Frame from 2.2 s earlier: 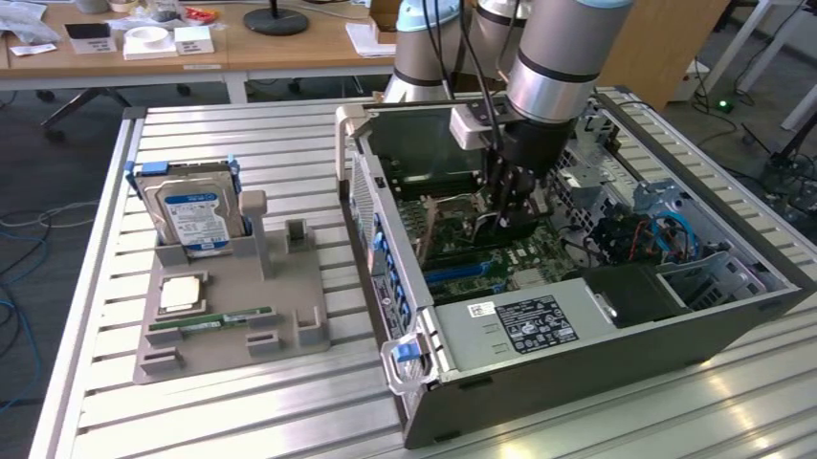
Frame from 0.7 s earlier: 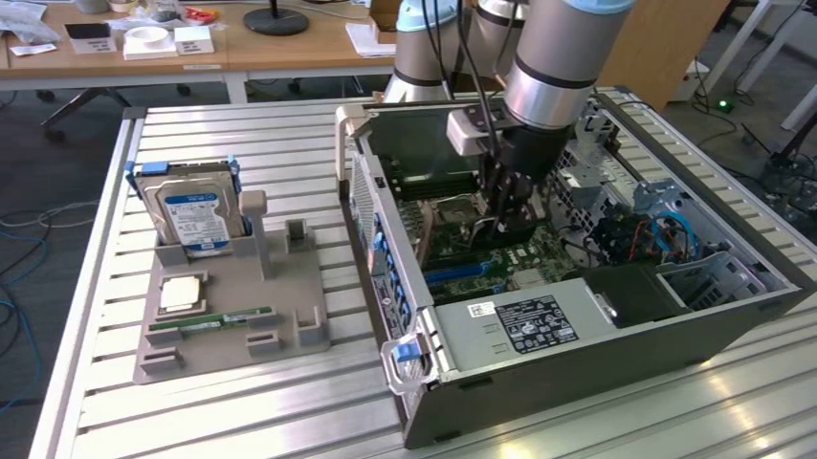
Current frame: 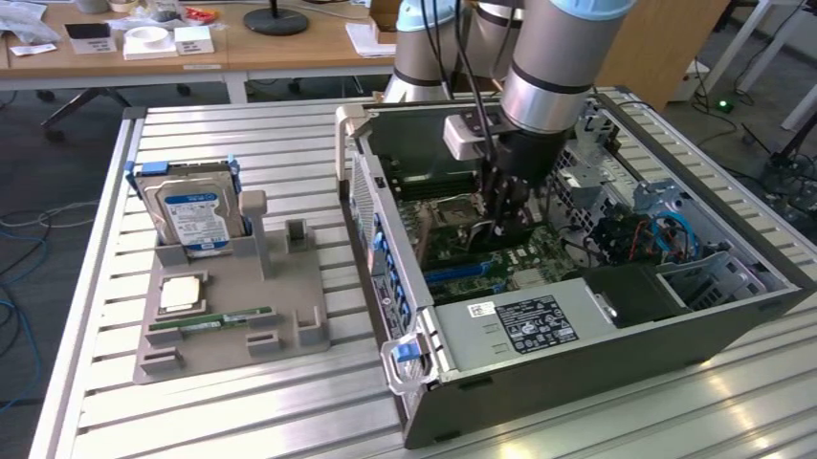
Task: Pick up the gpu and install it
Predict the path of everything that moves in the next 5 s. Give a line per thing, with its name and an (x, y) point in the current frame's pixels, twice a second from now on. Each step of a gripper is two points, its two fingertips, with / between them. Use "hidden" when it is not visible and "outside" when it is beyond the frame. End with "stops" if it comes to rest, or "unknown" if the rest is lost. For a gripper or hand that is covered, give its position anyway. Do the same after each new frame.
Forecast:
graphics card with metal bracket: (474, 240) (470, 242) (467, 244) (465, 246) (463, 247) (461, 248) (459, 249) stops
gripper: (487, 231)/(493, 240) (484, 232)/(489, 242) (480, 235)/(486, 245) (479, 237)/(484, 247) (477, 238)/(482, 247) (475, 239)/(480, 249) (472, 240)/(477, 250) stops

